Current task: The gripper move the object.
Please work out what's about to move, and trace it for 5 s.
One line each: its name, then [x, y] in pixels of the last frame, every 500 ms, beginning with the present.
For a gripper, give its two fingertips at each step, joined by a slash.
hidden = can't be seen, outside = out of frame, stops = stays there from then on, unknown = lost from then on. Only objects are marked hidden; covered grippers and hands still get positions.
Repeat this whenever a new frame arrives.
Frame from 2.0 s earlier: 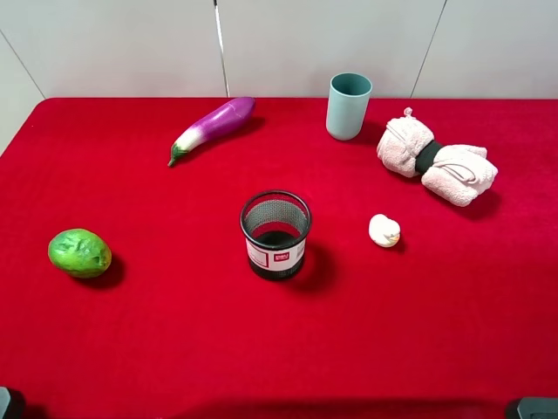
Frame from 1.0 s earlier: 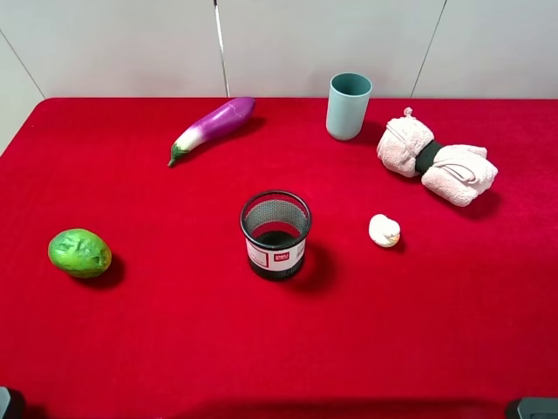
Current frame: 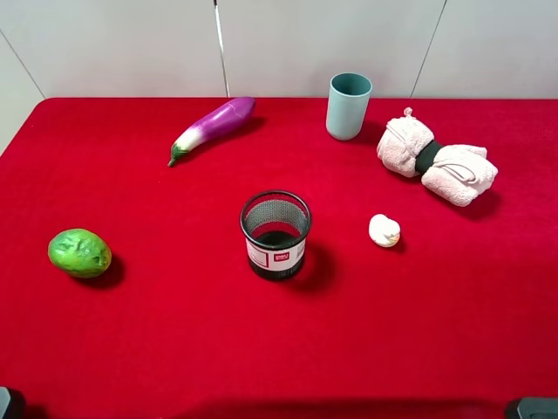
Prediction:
black robot gripper: outside [485, 239]/[555, 230] [441, 238]/[508, 218] [404, 224]/[469, 216] [395, 231]/[458, 222] [382, 236]/[443, 226] [368, 241]/[427, 230] [363, 241]/[420, 230] [376, 238]/[405, 230] [378, 236]/[402, 230] [378, 232]/[403, 226]

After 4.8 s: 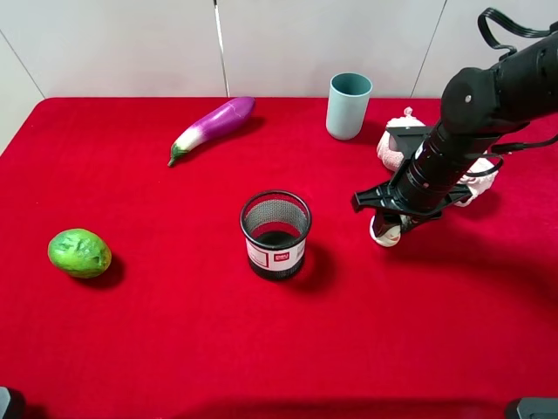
small white toy duck: [385, 230] [388, 221] [393, 185] [393, 154] [385, 126] [321, 119] [259, 113] [244, 118] [233, 122] [235, 131] [237, 139]
black robot gripper: [377, 236]/[401, 230] [379, 226]/[405, 221] [384, 191]/[411, 186] [383, 159]/[412, 154] [376, 132]/[405, 126] [313, 124]/[339, 117] [251, 118]/[274, 111] [237, 123]/[259, 115] [226, 128]/[246, 119] [228, 136]/[248, 127] [231, 144]/[249, 134]

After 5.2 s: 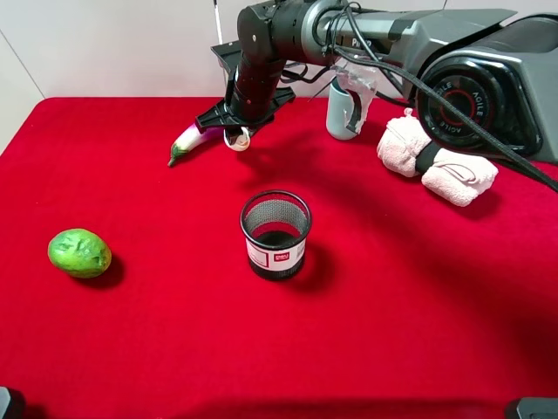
black robot gripper: [231, 144]/[249, 134] [218, 145]/[262, 128] [216, 142]/[264, 123] [216, 120]/[269, 100] [210, 94]/[268, 73] [209, 72]/[274, 49] [253, 84]/[322, 53] [339, 147]/[406, 101] [452, 218]/[523, 153] outside outside

